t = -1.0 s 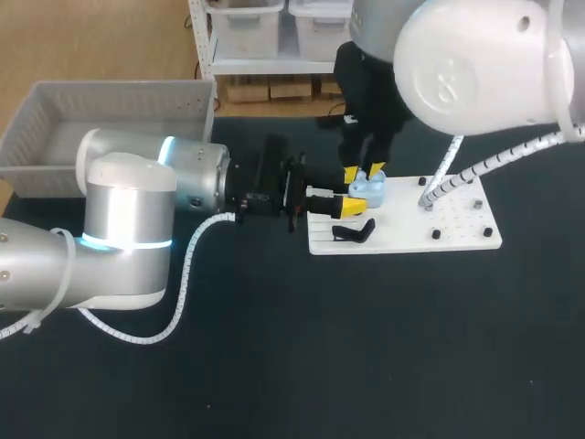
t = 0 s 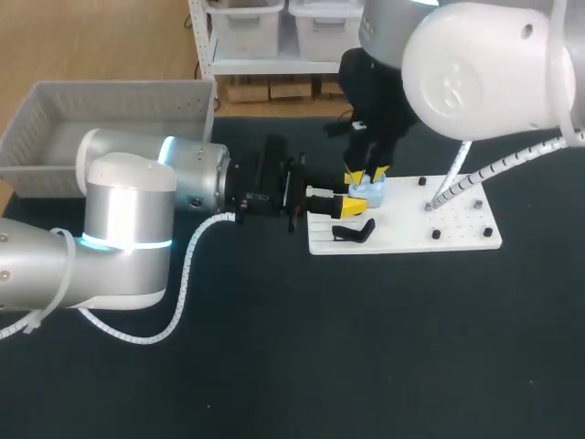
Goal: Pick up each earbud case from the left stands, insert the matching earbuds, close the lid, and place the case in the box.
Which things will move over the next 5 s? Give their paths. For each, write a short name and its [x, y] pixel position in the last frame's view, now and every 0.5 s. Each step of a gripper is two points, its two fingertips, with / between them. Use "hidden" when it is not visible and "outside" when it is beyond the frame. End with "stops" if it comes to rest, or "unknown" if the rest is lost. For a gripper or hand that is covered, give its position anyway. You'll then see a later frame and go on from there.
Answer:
light blue earbud case: [367, 189] [367, 189] [367, 189] [367, 189] [367, 189] [367, 188] [367, 188] [367, 188] [367, 190] [363, 188] [344, 162]
robot's left gripper: [366, 190]/[366, 202] [366, 190]/[366, 202] [367, 190]/[366, 202] [367, 190]/[366, 202] [366, 190]/[366, 202] [367, 190]/[366, 202] [367, 190]/[366, 202] [367, 190]/[366, 202] [367, 190]/[366, 202] [367, 190]/[366, 202] [343, 159]/[344, 172]
robot's right gripper: [359, 181]/[369, 179] [358, 181]/[369, 179] [358, 180]/[368, 178] [357, 181]/[368, 179] [350, 181]/[377, 177] [359, 139]/[419, 147] [383, 142]/[438, 165] [379, 165]/[434, 186] [380, 178]/[436, 197] [378, 167]/[435, 187] [394, 146]/[453, 165]

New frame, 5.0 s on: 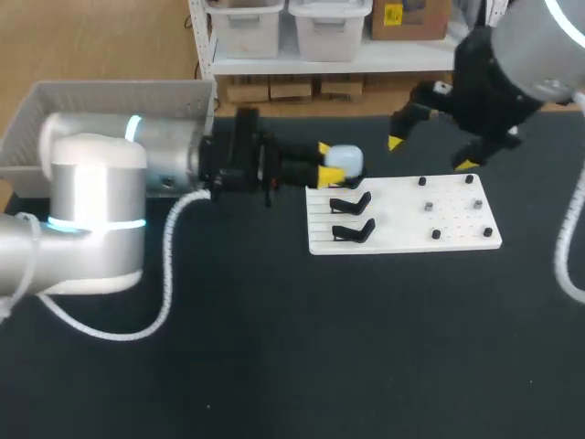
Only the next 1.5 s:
light blue earbud case: [344, 162] [253, 132] [163, 102] [109, 84]
robot's left gripper: [343, 159]/[344, 172] [219, 112]/[223, 124] [109, 87]/[118, 96] [100, 69]/[111, 85]
robot's right gripper: [394, 146]/[453, 165] [410, 157]/[469, 177] stops

